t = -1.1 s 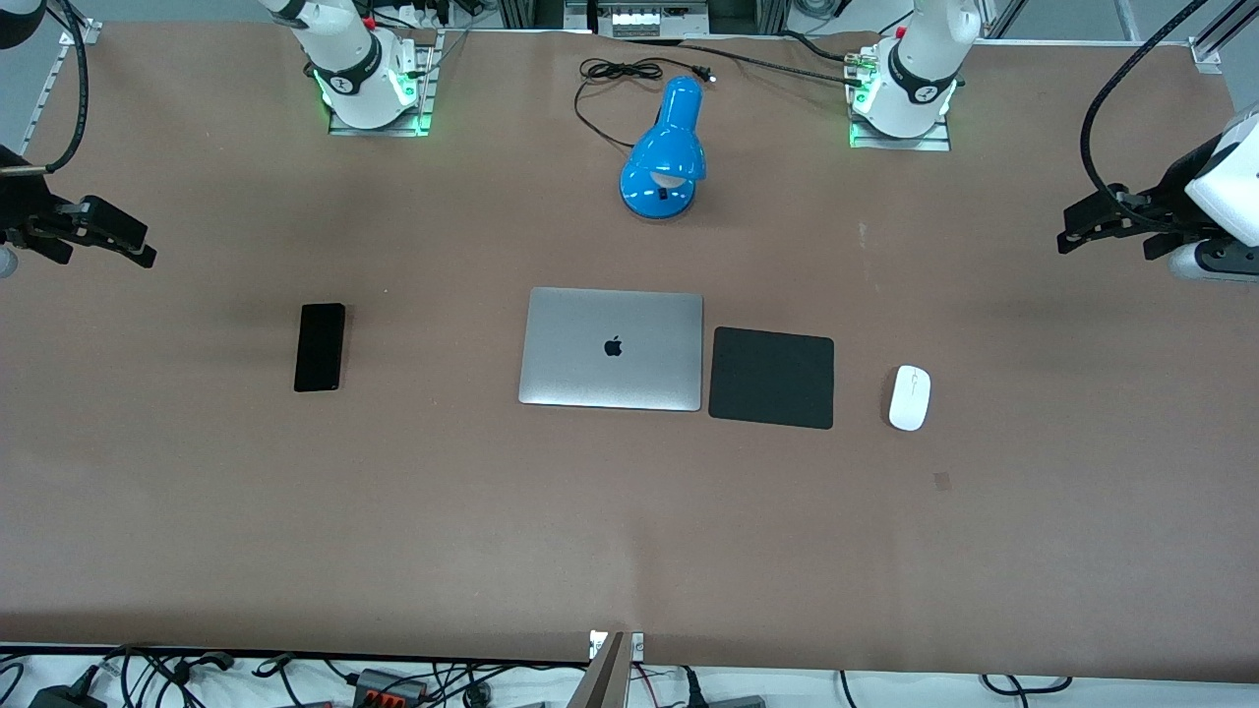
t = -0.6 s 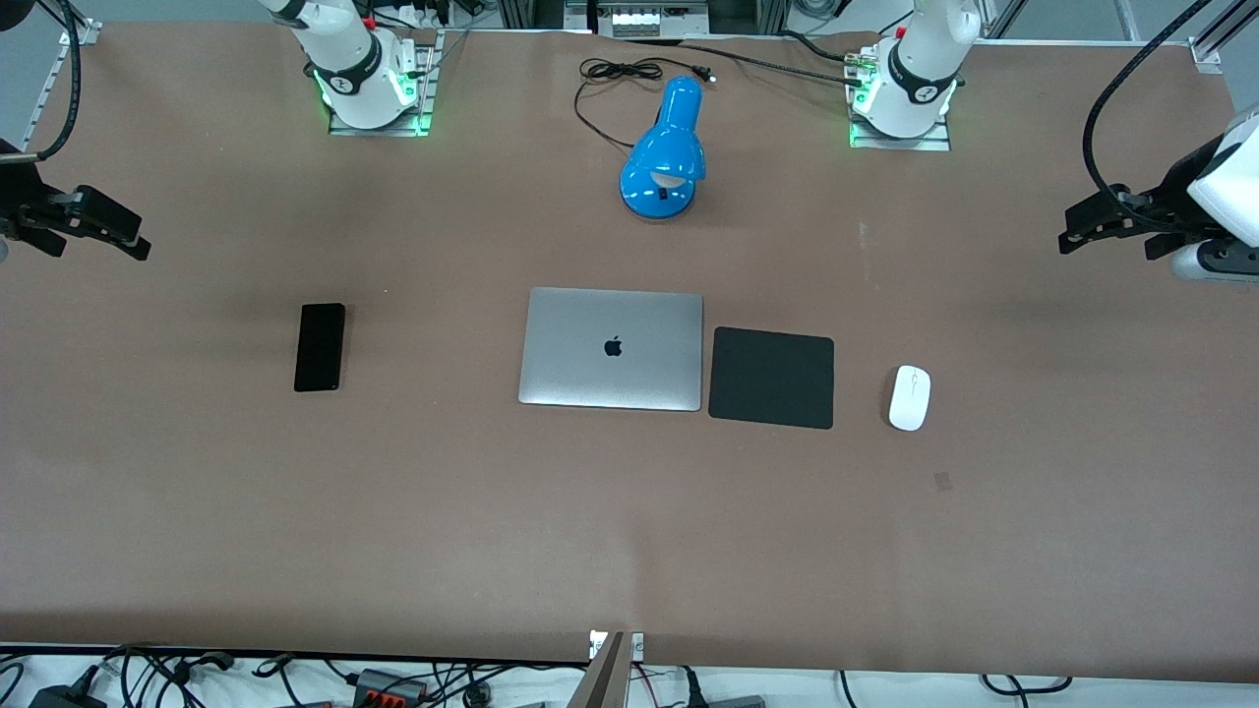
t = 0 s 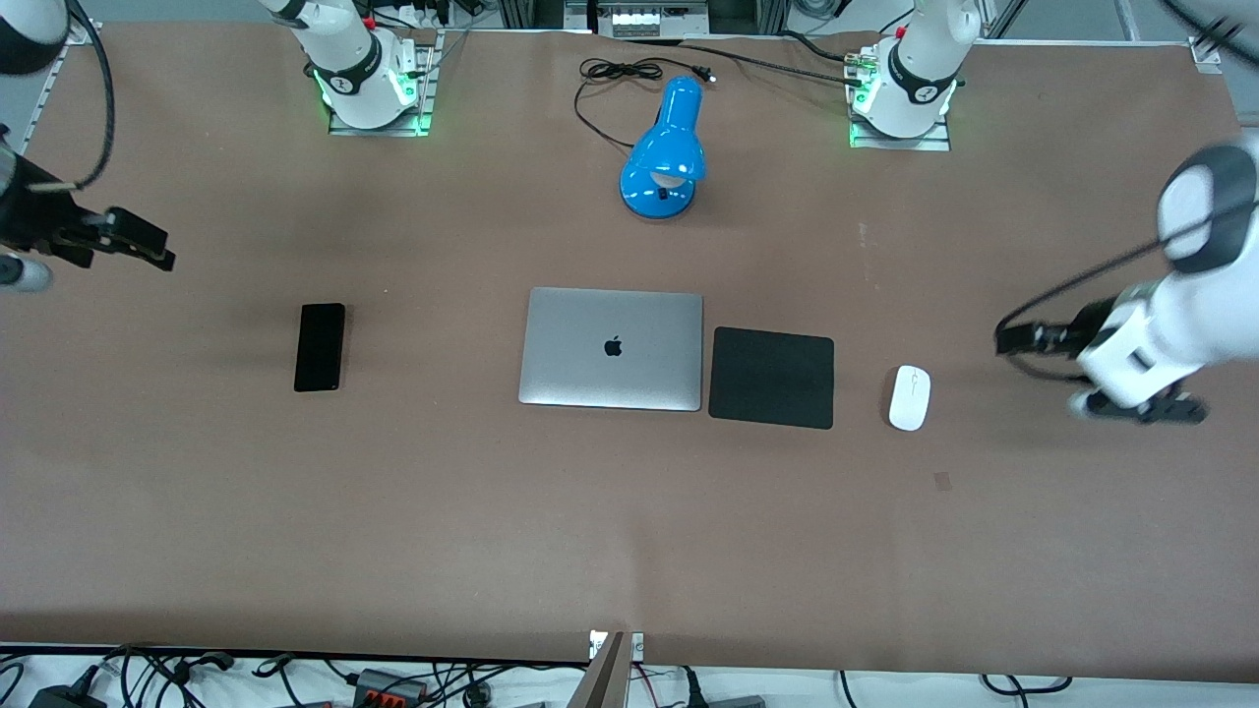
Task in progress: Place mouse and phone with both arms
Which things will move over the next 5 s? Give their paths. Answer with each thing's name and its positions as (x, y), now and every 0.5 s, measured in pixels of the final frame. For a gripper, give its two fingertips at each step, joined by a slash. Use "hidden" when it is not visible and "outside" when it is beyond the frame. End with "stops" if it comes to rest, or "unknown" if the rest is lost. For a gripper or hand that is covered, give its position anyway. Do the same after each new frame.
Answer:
black phone: (321, 346) (321, 346) (321, 346) (321, 346) (321, 346) (321, 346) (321, 346) (322, 347) (359, 340) (432, 329) (474, 328)
white computer mouse: (909, 397) (909, 397) (909, 397) (909, 397) (909, 397) (909, 397) (909, 397) (888, 392) (835, 383) (788, 377) (776, 377)
robot's left gripper: (997, 349)/(1062, 354) (936, 401)/(991, 414) (902, 398)/(953, 416) (895, 390)/(945, 408) (890, 389)/(939, 407) (879, 389)/(927, 408) (885, 392)/(919, 405) (883, 394)/(915, 407) (796, 376)/(831, 380) (772, 383)/(805, 384) (754, 377)/(787, 379)
robot's right gripper: (96, 264)/(170, 266) (182, 304)/(245, 306) (242, 330)/(296, 333) (273, 343)/(323, 346) (288, 340)/(336, 342) (298, 339)/(346, 341) (300, 341)/(346, 342) (302, 341)/(342, 343) (316, 336)/(359, 337) (420, 315)/(462, 322) (456, 314)/(494, 327)

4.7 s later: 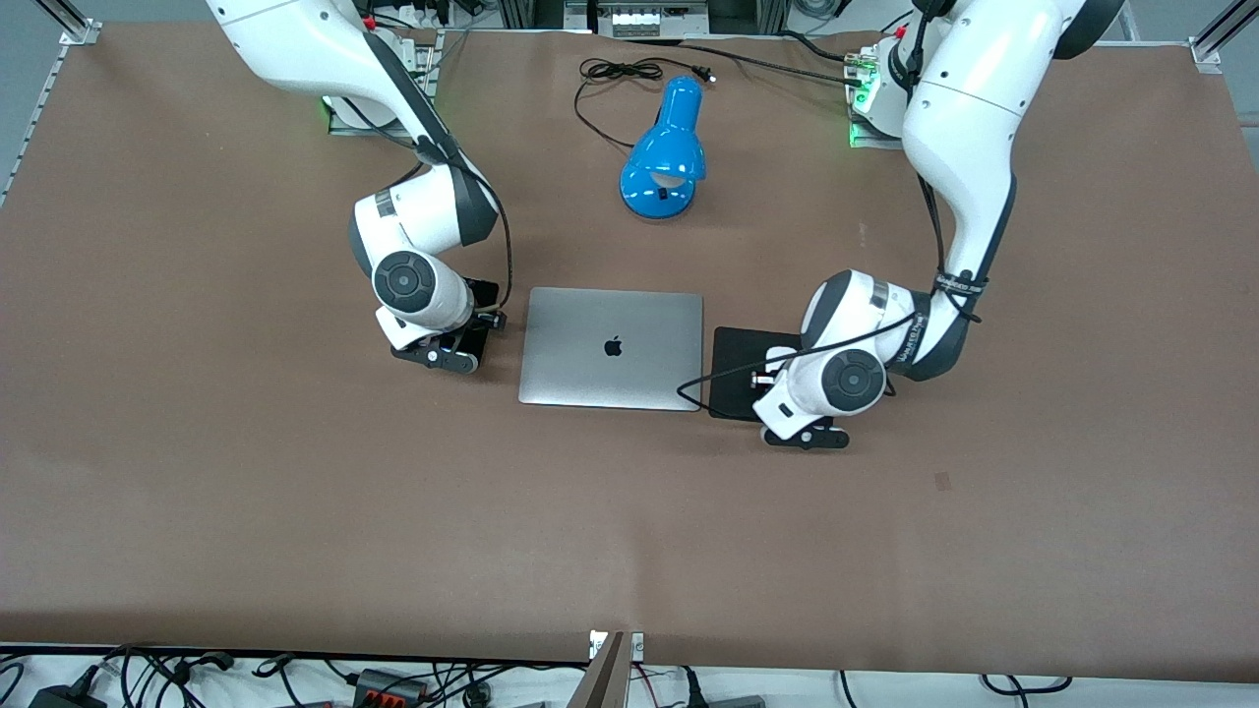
robot's left gripper: (762, 381)/(795, 382) (750, 376)/(785, 378) (751, 377)/(803, 379) (908, 363)/(970, 353) (1048, 289)/(1117, 272) (1020, 280)/(1092, 266) (1081, 265)/(1153, 248) (1083, 227)/(1160, 223) (1076, 223)/(1155, 225) stops
robot's right gripper: (448, 312)/(489, 321) (458, 316)/(496, 330) (458, 322)/(496, 335) (459, 330)/(498, 339) (456, 334)/(504, 344) (406, 337)/(463, 346) (295, 343)/(362, 348) (214, 345)/(286, 349) (89, 335)/(165, 339) (60, 317)/(142, 319) (79, 285)/(157, 288)

